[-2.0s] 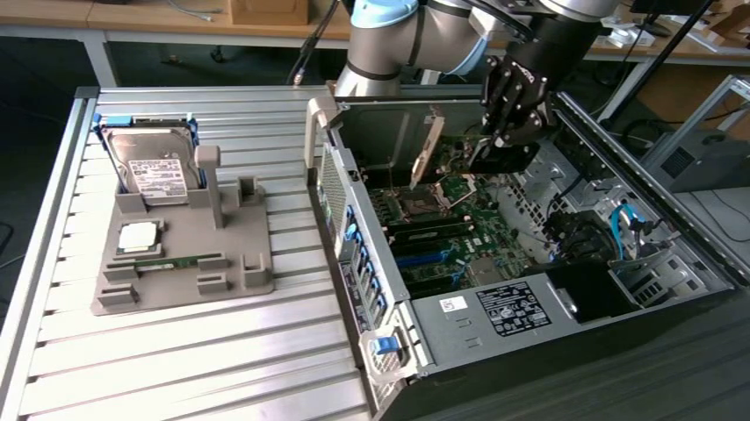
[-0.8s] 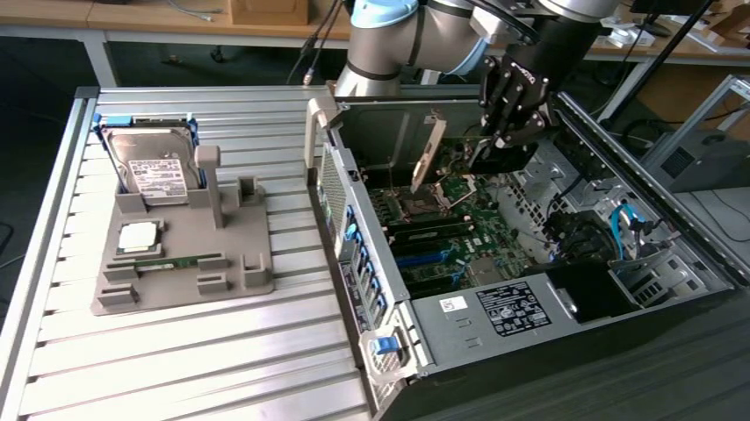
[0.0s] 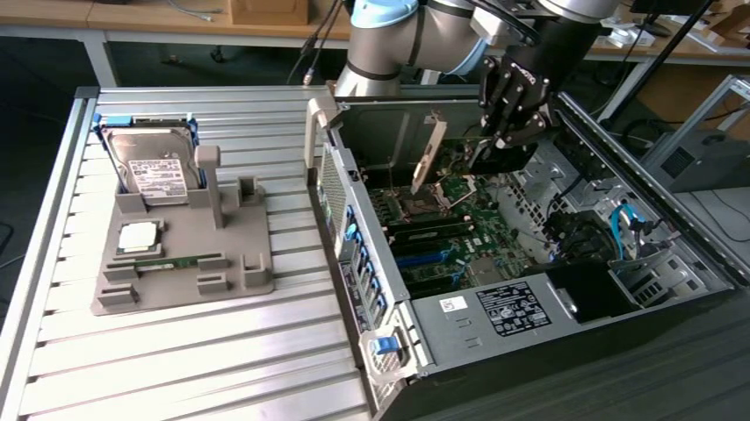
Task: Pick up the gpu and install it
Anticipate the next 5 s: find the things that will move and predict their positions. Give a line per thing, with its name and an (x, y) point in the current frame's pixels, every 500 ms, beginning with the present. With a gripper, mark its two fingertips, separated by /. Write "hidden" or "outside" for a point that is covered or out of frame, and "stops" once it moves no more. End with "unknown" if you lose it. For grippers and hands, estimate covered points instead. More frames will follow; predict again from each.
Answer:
green graphics card with metal bracket: (477, 156) (477, 156) (477, 156) (477, 156) (476, 158) (474, 162) (472, 165) (469, 169) (467, 173) (465, 177) (464, 180)
gripper: (484, 145)/(490, 155) (484, 146)/(490, 155) (484, 146)/(490, 155) (484, 146)/(491, 156) (484, 149)/(490, 158) (482, 152)/(488, 161) (478, 155)/(485, 164) (475, 159)/(481, 169) (473, 164)/(479, 173) (471, 169)/(477, 179) (470, 173)/(476, 182)

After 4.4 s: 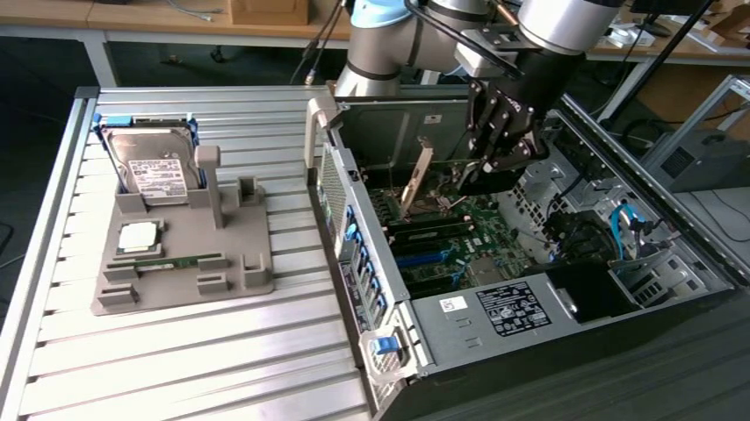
green graphics card with metal bracket: (465, 177) (464, 179) (463, 182) (462, 184) (461, 186) (460, 188) (460, 190) (459, 192) stops
gripper: (472, 168)/(478, 178) (470, 172)/(477, 182) (470, 175)/(476, 184) (469, 177)/(475, 187) (468, 179)/(474, 189) (468, 181)/(474, 191) (467, 183)/(473, 192) (466, 185)/(472, 194) stops

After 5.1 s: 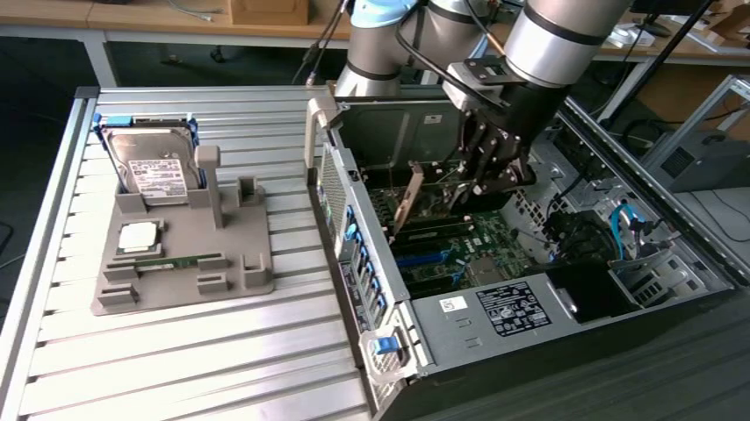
green graphics card with metal bracket: (457, 196) (456, 198) (455, 200) (454, 202) (453, 204) (453, 205) (452, 207) (452, 209) (452, 211) stops
gripper: (463, 188)/(469, 198) (462, 190)/(468, 199) (461, 191)/(466, 201) (460, 194)/(466, 204) (459, 196)/(465, 205) (458, 197)/(464, 207) (457, 199)/(463, 209) (457, 201)/(463, 211) (457, 203)/(463, 213) stops

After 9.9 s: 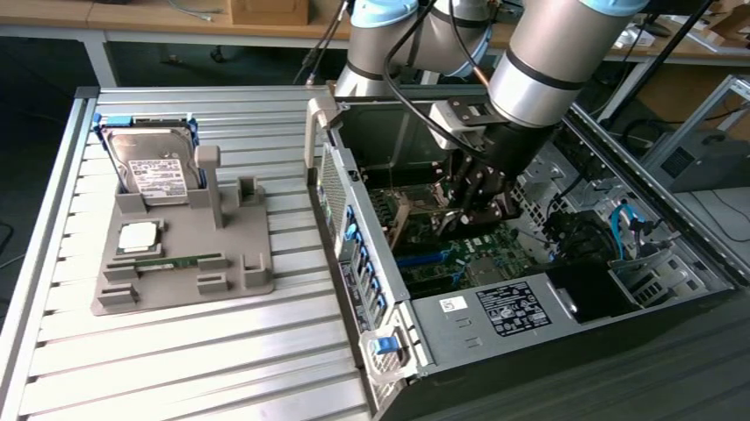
gripper: (452, 216)/(457, 226) (451, 216)/(456, 227) (449, 217)/(455, 227) (448, 217)/(453, 228) (446, 218)/(452, 229) (446, 219)/(451, 229) (443, 221)/(448, 231) stops

